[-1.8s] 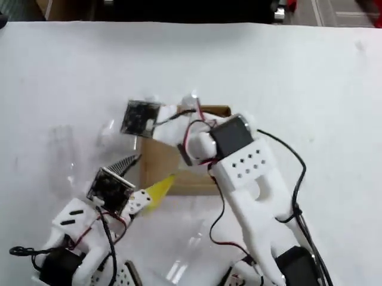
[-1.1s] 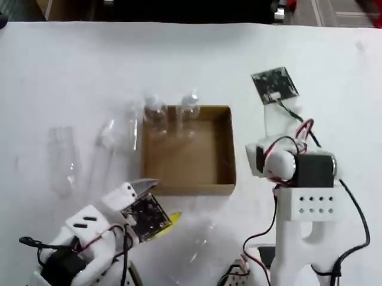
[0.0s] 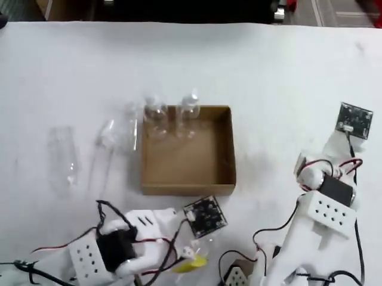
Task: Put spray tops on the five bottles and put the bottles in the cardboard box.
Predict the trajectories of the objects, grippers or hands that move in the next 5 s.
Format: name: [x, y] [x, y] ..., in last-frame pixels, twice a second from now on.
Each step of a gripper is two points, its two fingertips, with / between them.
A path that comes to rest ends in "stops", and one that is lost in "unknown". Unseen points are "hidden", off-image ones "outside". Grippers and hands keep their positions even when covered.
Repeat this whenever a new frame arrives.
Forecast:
clear plastic bottle: [189, 254] [195, 259] [196, 256] [187, 257] [185, 246] [190, 228] [195, 219] [191, 222] [180, 230] [178, 236] [179, 237]
left gripper: [193, 222]/[207, 260] [196, 223]/[214, 254] [190, 234]/[214, 254] [187, 238]/[209, 257] [189, 233]/[209, 253] [192, 217]/[207, 237] [208, 200]/[216, 223] [209, 195]/[214, 220] [196, 196]/[200, 222] [194, 209]/[201, 234] [195, 217]/[200, 243]
right gripper: [302, 161]/[324, 167] [314, 157]/[332, 166] [315, 157]/[334, 166] [315, 157]/[334, 166] [315, 157]/[334, 166] [315, 158]/[334, 167] [315, 158]/[334, 167] [315, 158]/[334, 167] [315, 158]/[334, 167] [317, 159]/[336, 168] [320, 161]/[338, 171]

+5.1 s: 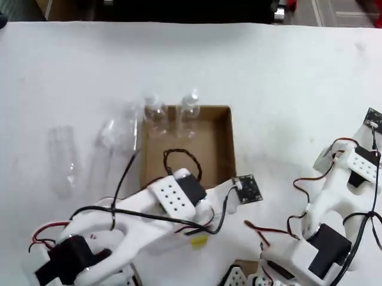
clear plastic bottle: [179, 237] [183, 237] [185, 228] [187, 218] [187, 187] [181, 151] [172, 163] [170, 172] [170, 169] [163, 159] [160, 153]
left gripper: [195, 219]/[200, 245] [195, 223]/[199, 248] [195, 214]/[202, 239] [196, 206]/[204, 229] [199, 170]/[212, 195] [197, 129]/[214, 156] [182, 139]/[205, 167] [178, 148]/[201, 178] [179, 149]/[198, 181] [168, 138]/[185, 171] [165, 131]/[181, 162]
right gripper: [321, 161]/[338, 171] [321, 161]/[338, 171] [321, 161]/[339, 171] [321, 161]/[339, 172] [317, 160]/[336, 170] [313, 159]/[332, 167] [302, 143]/[324, 147] [280, 136]/[303, 129] [243, 148]/[259, 125] [207, 166]/[212, 128] [184, 177]/[176, 137]

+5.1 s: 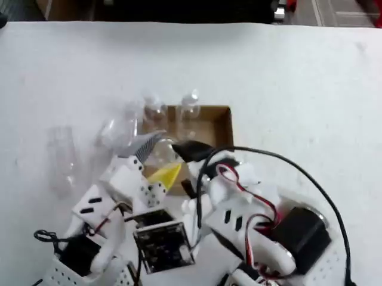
clear plastic bottle: [160, 154] [162, 156] [164, 157] [167, 157] [162, 161] [157, 165] [154, 171] [151, 173] stops
left gripper: [165, 132]/[181, 163] [168, 133]/[183, 165] [169, 134]/[184, 166] [173, 136]/[186, 167] [167, 138]/[186, 170] [162, 142]/[185, 173] [157, 148]/[184, 178] [154, 147]/[182, 177] stops
right gripper: [181, 181]/[172, 145] [171, 174]/[172, 136] [174, 170]/[180, 144] [178, 170]/[184, 146] [178, 164]/[183, 144] [179, 160]/[183, 144] [181, 161]/[184, 146] [184, 153]/[187, 142] [172, 161]/[174, 133] [169, 175]/[174, 136] [161, 191]/[168, 152]

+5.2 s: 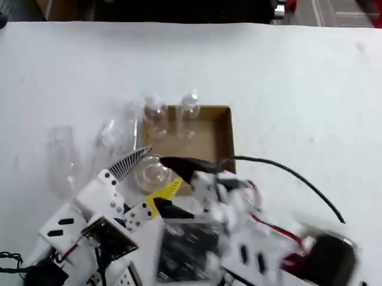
clear plastic bottle: [151, 174] [151, 175] [157, 174] [173, 159] [220, 132] [224, 118] [220, 120] [216, 128] [213, 136] [210, 144] [177, 159]
left gripper: [152, 147]/[182, 177] [153, 147]/[182, 178] [153, 149]/[183, 183] [136, 148]/[171, 180] [107, 130]/[131, 136] [41, 107]/[47, 107] [40, 107]/[45, 107] [42, 107]/[47, 106] [43, 107]/[48, 106] stops
right gripper: [153, 199]/[159, 160] [142, 192]/[143, 158] [145, 185]/[148, 160] [158, 160]/[166, 139] [204, 107]/[227, 99] [215, 107]/[238, 104] [210, 109]/[233, 105] [210, 107]/[234, 104] [209, 105]/[234, 103] [208, 104]/[235, 102] [209, 99]/[236, 99]

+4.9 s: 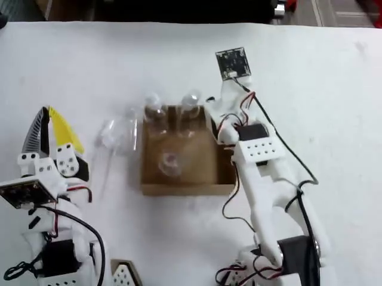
clear plastic bottle: [174, 162] [187, 148] [184, 147] [182, 148] [181, 148] [180, 147] [180, 147] [180, 147] [180, 147] [182, 145] [184, 142]
right gripper: [208, 99]/[236, 99] [209, 100]/[237, 100] [209, 100]/[237, 100] [226, 102]/[259, 100] [223, 119]/[256, 110] [199, 143]/[230, 125] [179, 154]/[209, 132] [168, 158]/[198, 132] [170, 141]/[195, 126] [170, 137]/[193, 123] [169, 133]/[191, 120]

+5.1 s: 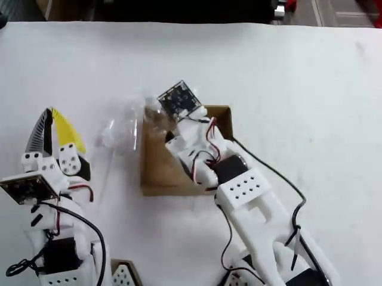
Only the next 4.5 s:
clear plastic bottle: [184, 142] [202, 130] [216, 121] stops
left gripper: [48, 108]/[53, 107] [48, 108]/[53, 107] [48, 108]/[53, 107] [48, 108]/[53, 107] [48, 108]/[53, 107] [48, 108]/[53, 107] [48, 108]/[53, 107] [48, 108]/[53, 107] [48, 107]/[52, 107] [53, 102]/[67, 104]
right gripper: [169, 132]/[190, 120] [189, 117]/[211, 108] [206, 104]/[228, 98] [207, 103]/[229, 97] [205, 99]/[230, 95] [209, 96]/[236, 94] [227, 90]/[258, 90] [244, 84]/[279, 86] [253, 110]/[288, 112] [253, 132]/[285, 134]

